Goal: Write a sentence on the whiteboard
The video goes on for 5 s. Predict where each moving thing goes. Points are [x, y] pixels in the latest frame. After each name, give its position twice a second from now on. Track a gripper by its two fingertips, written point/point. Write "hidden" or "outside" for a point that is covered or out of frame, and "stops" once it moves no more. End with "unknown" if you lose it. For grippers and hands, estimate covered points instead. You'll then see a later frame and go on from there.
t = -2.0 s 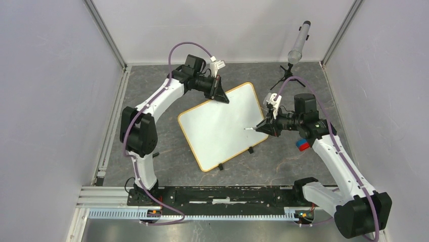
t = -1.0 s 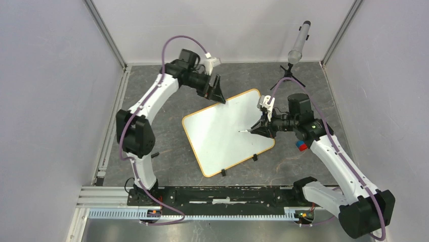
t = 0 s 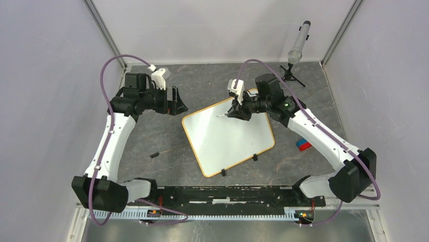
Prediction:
white marker pen: [226, 115] [226, 115] [220, 118] [218, 119] [217, 121] [217, 123] [217, 124] stops
robot's left gripper: [173, 106]/[187, 109] [179, 109]/[191, 113] [186, 108]/[195, 110] [192, 108]/[196, 109] [203, 112]/[204, 112] [211, 112]/[211, 112] [204, 114]/[204, 114] [199, 110]/[202, 112] [214, 90]/[221, 94] [220, 101]/[222, 102] [222, 103]/[222, 103]
robot's right gripper: [228, 114]/[228, 113] [227, 114]/[228, 113] [222, 117]/[222, 115] [220, 118]/[220, 117] [219, 122]/[220, 121] [219, 122]/[219, 121] [219, 123]/[219, 122] stops

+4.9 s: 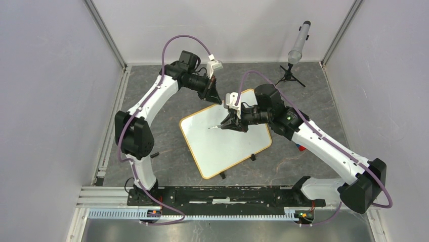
white marker pen: [218, 126] [218, 127] [219, 125] [208, 129] [201, 130] [198, 128] [195, 127] [195, 126] [198, 127] [200, 125] [201, 123]
robot's left gripper: [222, 103]/[222, 103] [225, 107]/[225, 107] [214, 99]/[219, 104] [192, 110]/[198, 115] [194, 116]/[197, 117] stops
robot's right gripper: [221, 125]/[221, 124] [221, 126]/[221, 125] [222, 125]/[222, 123] [210, 126]/[210, 125] [201, 127]/[201, 126] [199, 127]/[199, 126] [197, 127]/[197, 126] [197, 125]/[197, 124] [202, 128]/[202, 127] [202, 126]/[202, 125] [203, 122]/[203, 120]

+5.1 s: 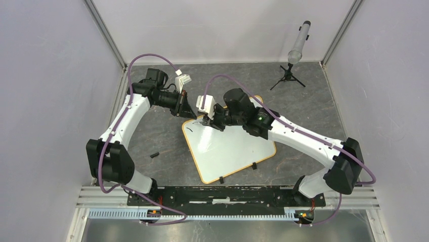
white marker pen: [201, 122] [200, 124] [200, 129] [203, 136] [204, 135] [203, 131] [203, 131] [204, 133] [207, 131] [205, 129] [203, 130]
robot's right gripper: [203, 122]/[203, 121] [202, 124]/[202, 123] [201, 128]/[202, 127] [203, 132]/[204, 130] [207, 139]/[207, 138] [205, 128]/[205, 127] [204, 129]/[205, 128] [207, 133]/[207, 132] [210, 130]/[210, 129] [207, 128]/[207, 126] [205, 129]/[205, 128]

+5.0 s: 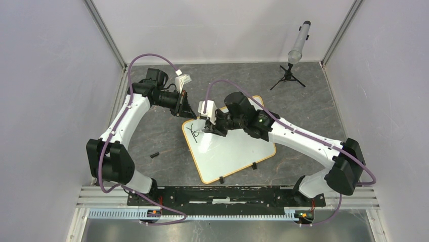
white marker pen: [203, 130] [208, 125] [208, 128] [210, 128] [211, 133] [212, 124] [213, 126] [215, 129] [217, 126] [219, 123] [215, 122]
robot's right gripper: [205, 129]/[205, 128] [209, 125]/[210, 124] [208, 126]/[209, 125] [212, 127]/[212, 126] [213, 132]/[214, 131] [215, 123]/[215, 122] [214, 125]/[215, 124] [217, 131]/[217, 129] [219, 129]/[219, 128] [221, 123]/[221, 122] [216, 120]/[217, 119]

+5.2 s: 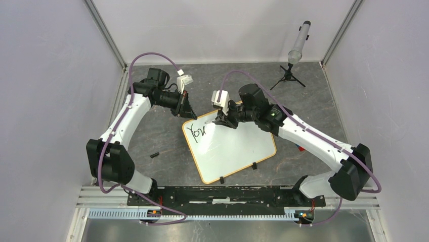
robot's right gripper: [216, 121]/[216, 120] [215, 122]/[215, 121] [217, 124]/[217, 122] [218, 124]/[218, 123] [220, 129]/[220, 128] [220, 127]/[220, 126] [220, 123]/[220, 122] stops

